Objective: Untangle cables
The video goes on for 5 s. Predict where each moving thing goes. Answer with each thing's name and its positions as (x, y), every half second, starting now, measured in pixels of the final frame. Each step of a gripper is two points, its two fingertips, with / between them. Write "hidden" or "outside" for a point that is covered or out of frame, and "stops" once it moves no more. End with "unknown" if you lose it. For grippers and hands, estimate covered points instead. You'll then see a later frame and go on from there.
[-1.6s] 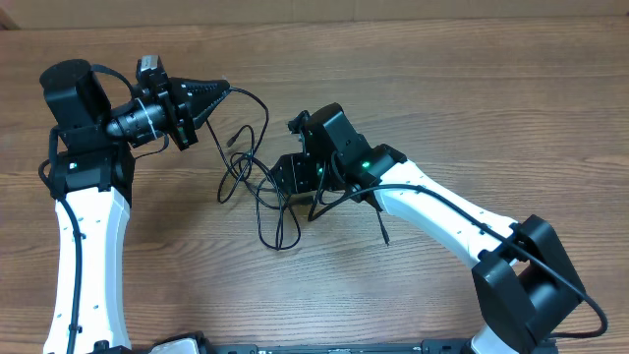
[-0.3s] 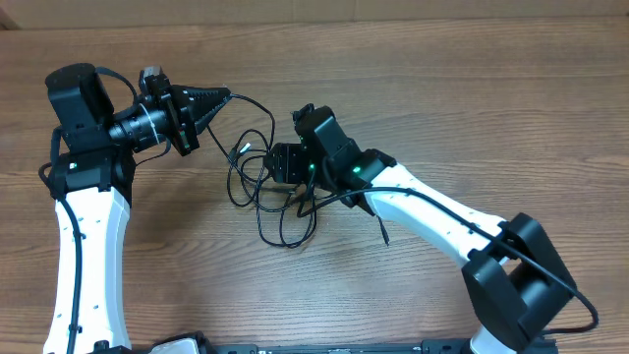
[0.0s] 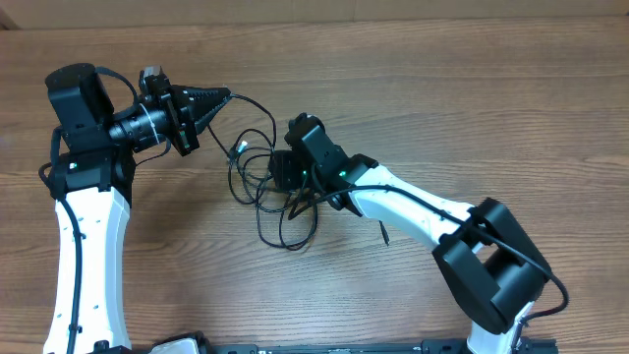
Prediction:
black cable with silver plugs: (248, 144) (268, 134) (289, 125) (272, 137) (240, 155) (204, 174) (182, 185) (179, 167) (175, 173) (171, 177) (167, 179)
black USB cable with dark plugs: (274, 198) (294, 192) (320, 187) (352, 187) (362, 187) stops
black cable with thin plug: (301, 197) (314, 189) (333, 182) (358, 181) (367, 180) stops
robot's left gripper: (227, 92)/(227, 92) (227, 93)/(227, 92) (227, 93)/(227, 92) (219, 91)/(219, 91) (198, 92)/(198, 91) (139, 157)/(139, 156) (125, 174)/(127, 170) (132, 202)/(160, 163) (145, 198)/(175, 162) (143, 206)/(159, 188) (158, 216)/(167, 206)
robot's right gripper: (275, 168)/(293, 167) (313, 168)/(313, 168) (364, 170)/(364, 170) (416, 175)/(418, 176) (426, 177)/(428, 177) (426, 177)/(428, 177) (419, 175)/(420, 175) (415, 175)/(417, 175) (412, 174)/(418, 176) (398, 169)/(432, 182) (395, 167)/(435, 183)

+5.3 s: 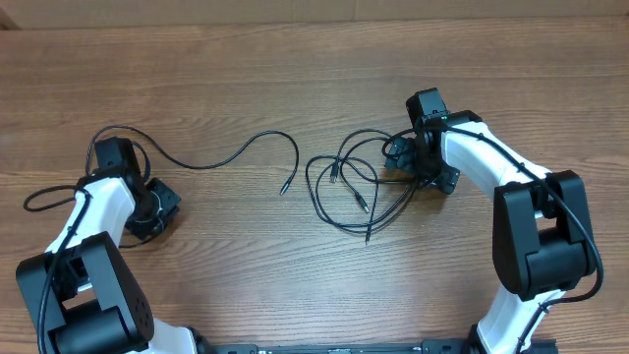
black cable with silver plugs: (165, 180) (167, 172) (177, 157) (172, 156) (167, 154) (161, 157) (156, 159) (128, 163) (82, 172) (60, 186) (51, 191)
robot's left gripper: (163, 222)/(170, 214) (154, 182)/(155, 182) (136, 153)/(151, 136) (176, 133)/(177, 133) (228, 131)/(228, 131) (274, 160)/(287, 161) (291, 178)/(291, 178) (228, 165)/(228, 165) (159, 167)/(159, 167) (124, 176)/(136, 169) (163, 150)/(164, 150)

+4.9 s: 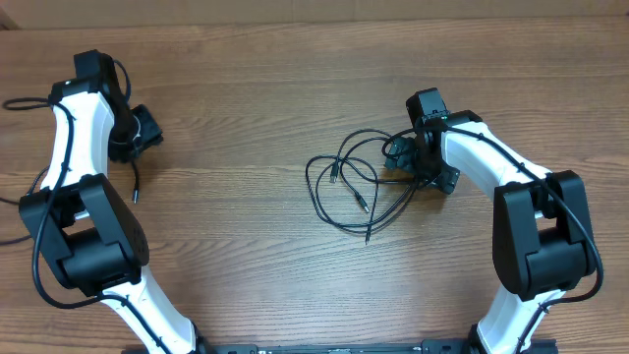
robot's left gripper: (145, 153)/(159, 145) (215, 152)/(216, 151) (270, 176)/(281, 173) (301, 192)/(316, 190) (299, 191)/(310, 189) (303, 195)/(303, 195) (285, 190)/(287, 190) (300, 193)/(318, 190) (299, 197)/(320, 193) (303, 192)/(322, 187) (309, 188)/(321, 184)
robot's right gripper: (395, 167)/(435, 183) (395, 167)/(435, 183) (395, 167)/(435, 183) (394, 167)/(435, 183) (390, 167)/(430, 184) (374, 179)/(414, 196) (377, 170)/(389, 173) (347, 187)/(358, 187) (355, 197)/(357, 197) stops

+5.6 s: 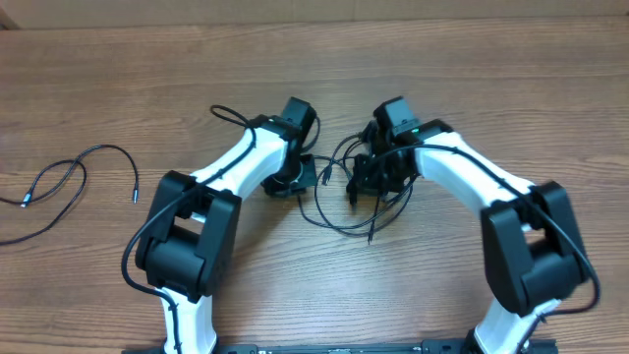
black USB cable with dark plugs: (350, 189) (328, 192) (310, 186) (301, 186) (295, 191) stops
black cable with thin plug: (362, 184) (355, 186) (350, 185) (348, 185) (346, 186) stops
robot's left gripper: (297, 191)/(297, 191) (258, 195)/(258, 195) (227, 196)/(229, 196) (219, 196)/(221, 196) (217, 195)/(222, 194) stops
robot's right gripper: (351, 190)/(351, 190) (380, 161)/(380, 161) (417, 175)/(417, 175) (392, 177)/(393, 177) (342, 183)/(357, 184) (334, 215)/(345, 214) (327, 208)/(340, 209) (317, 166)/(329, 169) (315, 165)/(325, 167) (313, 170)/(323, 173) (316, 189)/(326, 192)

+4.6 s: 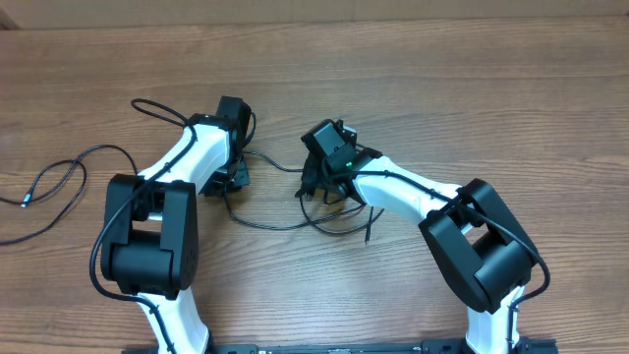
robot's left gripper: (214, 192)/(224, 190) (214, 192)/(224, 190) (214, 192)/(224, 190) (213, 192)/(224, 190) (213, 192)/(224, 190) (212, 191)/(226, 189) (212, 191)/(226, 188) (212, 191)/(226, 188) (212, 191)/(226, 188) (219, 189)/(223, 188) (208, 193)/(208, 192)
robot's right gripper: (311, 173)/(321, 176) (316, 191)/(326, 193) (334, 192)/(351, 194) (316, 185)/(328, 186) (307, 190)/(329, 185) (313, 186)/(323, 182) (321, 193)/(321, 193) (335, 143)/(335, 143) (343, 141)/(343, 141) (336, 175)/(336, 175) (323, 200)/(323, 200)

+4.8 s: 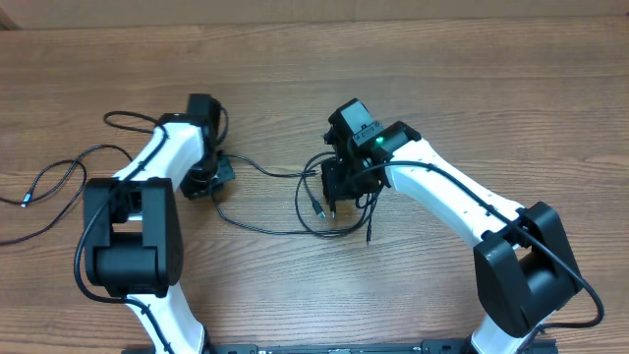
black USB cable with dark plugs: (286, 198) (280, 199) (273, 200) (272, 200) (272, 202) (271, 204) (271, 203) (275, 199) (289, 196) (285, 197) (281, 198)
black cable with thin plug: (337, 194) (333, 195) (329, 198) (328, 199) (327, 200) (325, 201) (326, 200) (331, 197) (347, 191) stops
robot's left gripper: (209, 192)/(210, 192) (207, 193)/(208, 193) (201, 194)/(202, 194) (201, 194)/(202, 194) (201, 194)/(202, 194) (201, 194)/(202, 194) (201, 194)/(202, 193) (201, 194)/(203, 193) (201, 194)/(203, 193) (203, 194)/(203, 194) (195, 203)/(214, 192)
robot's right gripper: (328, 194)/(328, 194) (315, 201)/(315, 201) (297, 207)/(297, 207) (295, 211)/(295, 211) (312, 234)/(313, 234) (296, 205)/(311, 202) (289, 169)/(300, 168) (302, 185)/(302, 185) (355, 177)/(356, 177) (342, 181)/(364, 183) (380, 146)/(419, 158)

